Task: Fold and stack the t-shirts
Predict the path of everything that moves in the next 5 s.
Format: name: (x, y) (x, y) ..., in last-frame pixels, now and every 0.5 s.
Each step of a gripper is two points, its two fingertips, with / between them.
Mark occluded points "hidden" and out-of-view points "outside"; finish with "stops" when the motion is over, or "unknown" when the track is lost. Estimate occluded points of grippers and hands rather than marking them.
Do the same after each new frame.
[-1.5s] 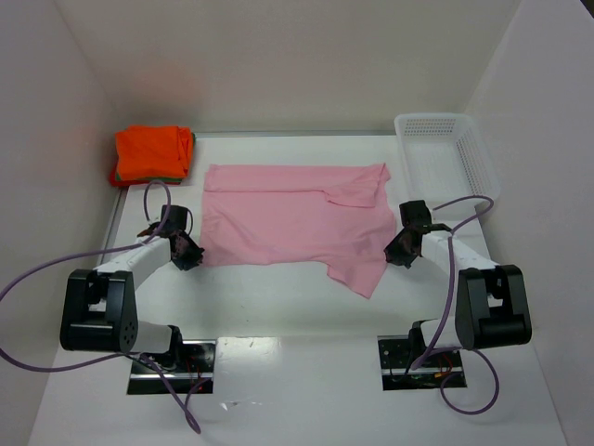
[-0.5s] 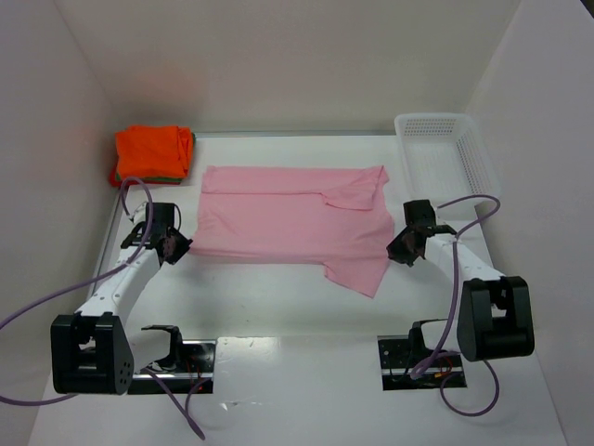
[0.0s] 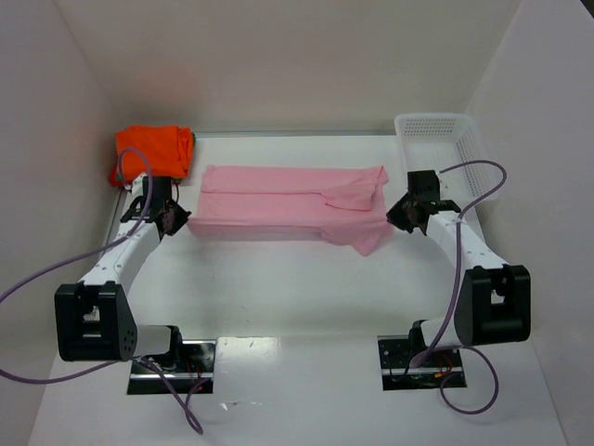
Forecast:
robot's left gripper: (183, 220)/(183, 220) (190, 204)/(190, 204) (192, 193)/(192, 193) (196, 189)/(196, 189) (192, 186)/(197, 183) (196, 176)/(214, 165) (235, 165)/(254, 163) (220, 165)/(240, 179) (227, 183)/(239, 202) (229, 183)/(243, 201) (230, 181)/(244, 199)
robot's right gripper: (391, 219)/(391, 219) (388, 203)/(388, 203) (384, 196)/(384, 196) (381, 192)/(381, 192) (379, 188)/(382, 191) (373, 163)/(390, 172) (353, 180)/(370, 188) (345, 196)/(365, 205) (343, 195)/(365, 206) (348, 201)/(372, 212) (350, 205)/(370, 214)

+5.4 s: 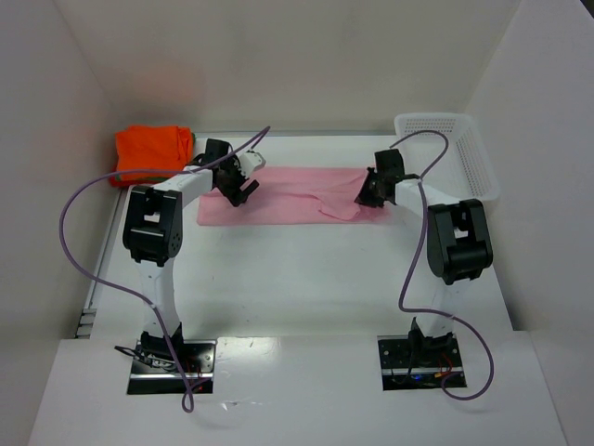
pink t-shirt: (294, 196) (296, 198) (296, 201) (303, 213) (307, 225) (306, 236) (302, 242) (298, 243) stops
robot's left gripper: (232, 183)/(246, 201) (235, 186)/(248, 204) (234, 194)/(247, 212) (246, 222)/(262, 237) (264, 242)/(282, 255) (270, 265)/(290, 277) (277, 278)/(296, 289) (289, 285)/(309, 296) (306, 278)/(323, 289) (298, 253)/(320, 265) (270, 265)/(296, 274)
robot's right gripper: (356, 200)/(357, 201) (347, 169)/(349, 170) (342, 145)/(358, 154) (350, 158)/(369, 167) (353, 182)/(372, 192) (346, 195)/(367, 204) (337, 189)/(358, 197) (310, 179)/(331, 185) (292, 166)/(311, 172) (292, 163)/(313, 168) (305, 174)/(327, 179)

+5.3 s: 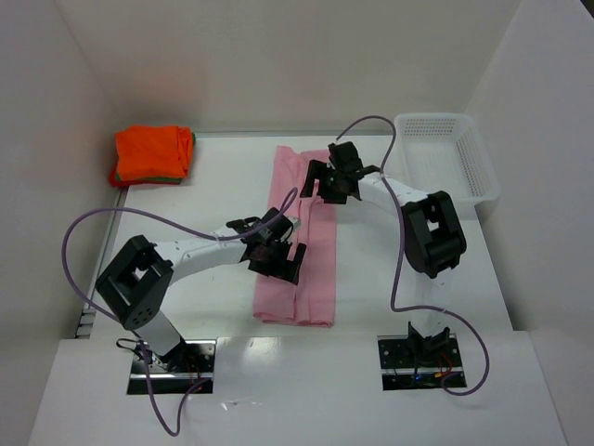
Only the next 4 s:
robot's left gripper: (270, 275)/(296, 283) (280, 283)/(305, 289) (279, 280)/(305, 287) (258, 210)/(286, 209) (260, 204)/(286, 202) (273, 224)/(295, 223) (275, 239)/(297, 238) (274, 245)/(295, 244) (271, 248)/(293, 247)
robot's right gripper: (301, 196)/(323, 201) (298, 203)/(320, 208) (297, 199)/(318, 204) (307, 185)/(329, 190) (311, 184)/(326, 188) (315, 192)/(320, 193) (316, 195)/(316, 195) (292, 188)/(292, 188) (262, 187)/(277, 189)

